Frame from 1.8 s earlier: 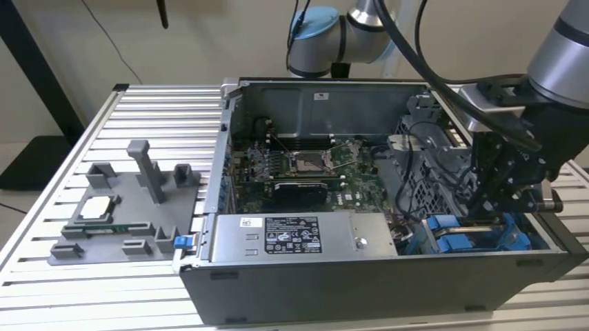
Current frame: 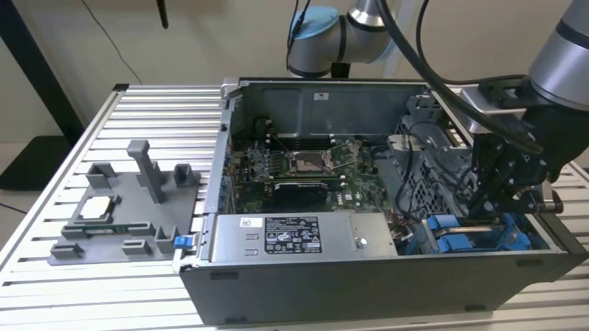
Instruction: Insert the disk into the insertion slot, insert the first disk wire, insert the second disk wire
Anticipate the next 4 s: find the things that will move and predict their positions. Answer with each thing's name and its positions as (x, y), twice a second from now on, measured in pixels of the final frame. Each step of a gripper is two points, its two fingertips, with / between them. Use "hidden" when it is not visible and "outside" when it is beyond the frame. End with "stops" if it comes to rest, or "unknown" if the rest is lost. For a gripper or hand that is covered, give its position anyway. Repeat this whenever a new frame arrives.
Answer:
gripper: (479, 210)/(479, 210) (478, 211)/(478, 211) (477, 213)/(477, 213) (468, 178)/(500, 233) (473, 171)/(506, 225) (475, 167)/(510, 222) (477, 164)/(512, 219) (479, 161)/(515, 216) (481, 158)/(518, 213)

